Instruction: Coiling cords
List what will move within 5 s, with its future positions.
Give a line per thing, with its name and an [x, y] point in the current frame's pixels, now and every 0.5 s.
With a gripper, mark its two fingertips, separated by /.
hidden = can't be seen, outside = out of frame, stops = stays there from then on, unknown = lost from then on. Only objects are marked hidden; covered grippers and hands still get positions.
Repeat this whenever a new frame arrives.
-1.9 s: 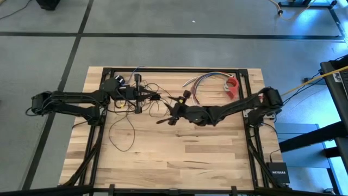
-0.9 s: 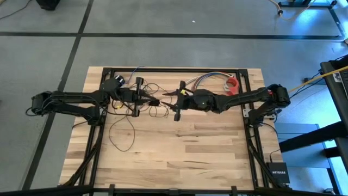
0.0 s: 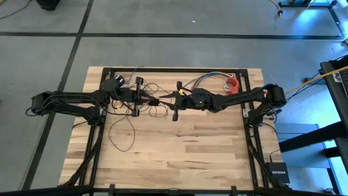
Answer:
robot's left gripper: [156, 99]/[156, 99] [156, 99]/[156, 99] [156, 88]/[157, 93] [153, 86]/[154, 92] [157, 95]/[158, 100] [160, 97]/[160, 102] [166, 101]/[166, 107] [167, 103]/[167, 104] [163, 91]/[163, 91] [164, 91]/[164, 92] [152, 81]/[152, 81]
robot's right gripper: [159, 101]/[160, 97] [159, 99]/[159, 99] [161, 93]/[161, 93] [168, 82]/[168, 82] [166, 84]/[166, 84] [167, 80]/[167, 80] [168, 77]/[168, 77] [167, 77]/[168, 77] [165, 84]/[165, 84] [163, 88]/[163, 87] [165, 89]/[165, 89]

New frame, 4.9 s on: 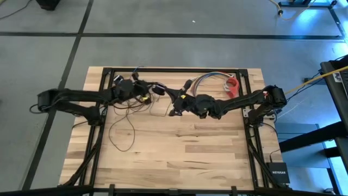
robot's left gripper: [155, 83]/[155, 83] [139, 72]/[139, 72] [145, 78]/[145, 78] [142, 73]/[142, 73] [150, 81]/[150, 81] [139, 74]/[139, 74] [139, 72]/[139, 72] [143, 75]/[143, 76] [154, 83]/[155, 83] [158, 88]/[158, 88] [156, 86]/[156, 87]
robot's right gripper: [165, 89]/[165, 88] [166, 86]/[166, 86] [165, 83]/[165, 83] [163, 85]/[163, 84] [158, 84]/[158, 84] [162, 80]/[162, 80] [157, 85]/[158, 85] [158, 83]/[158, 83] stops

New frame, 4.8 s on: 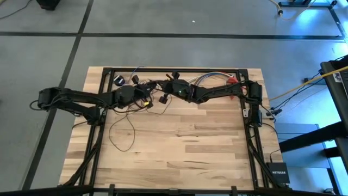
robot's left gripper: [156, 86]/[156, 86] [157, 88]/[159, 93] [155, 98]/[156, 104] [149, 97]/[150, 103] [144, 100]/[144, 106] [140, 109]/[139, 115] [140, 105]/[140, 111] [129, 90]/[131, 96] [146, 97]/[147, 103] [146, 89]/[148, 95] [148, 83]/[150, 88]

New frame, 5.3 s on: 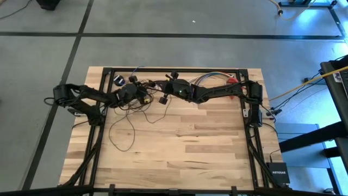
robot's left gripper: [147, 83]/[149, 86] [148, 85]/[148, 86] [146, 85]/[146, 85] [145, 85]/[145, 85] [145, 85]/[145, 85] [141, 81]/[141, 81] [137, 79]/[137, 79] [137, 80]/[137, 80] [145, 86]/[145, 86] [156, 93]/[156, 93] [159, 97]/[159, 97]
robot's right gripper: [157, 82]/[157, 82] [157, 82]/[157, 82] [156, 81]/[156, 80] [157, 82]/[157, 81] [161, 81]/[161, 80] [161, 84]/[161, 84] [158, 89]/[158, 89] [159, 83]/[159, 83] [159, 81]/[159, 81] [157, 82]/[157, 82] [155, 81]/[155, 81]

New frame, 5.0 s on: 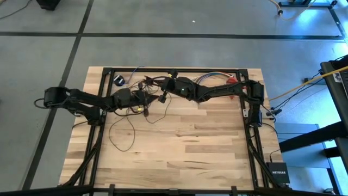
robot's left gripper: [159, 97]/[159, 97] [160, 96]/[160, 96] [161, 94]/[161, 94] [157, 96]/[157, 100] [143, 96]/[143, 102] [141, 85]/[143, 91] [137, 87]/[139, 92] [139, 92]/[141, 97] [141, 98]/[141, 104] [139, 93]/[140, 98] [142, 89]/[144, 95]
robot's right gripper: [155, 81]/[155, 81] [153, 82]/[153, 82] [153, 82]/[153, 82] [155, 81]/[155, 81] [157, 82]/[157, 82] [158, 84]/[158, 83] [158, 84]/[158, 84] [158, 85]/[158, 84] [158, 85]/[158, 85] [158, 86]/[158, 85] [157, 88]/[157, 88]

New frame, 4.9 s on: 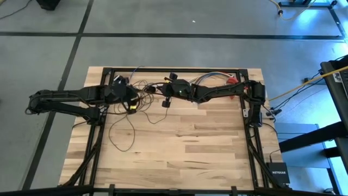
robot's left gripper: [141, 92]/[143, 98] [149, 90]/[149, 97] [149, 90]/[149, 96] [148, 94]/[148, 94] [148, 94]/[148, 94] [151, 95]/[151, 95] [153, 93]/[153, 93] [153, 92]/[153, 92] [154, 94]/[154, 94] [147, 83]/[147, 88] [146, 91]/[147, 95]
robot's right gripper: [157, 87]/[157, 87] [155, 93]/[155, 93] [155, 95]/[155, 94] [154, 95]/[154, 95] [155, 94]/[155, 93] [159, 93]/[159, 88] [154, 94]/[154, 89] [154, 94]/[154, 90] [154, 93]/[154, 92] [157, 81]/[157, 81] [158, 79]/[158, 79]

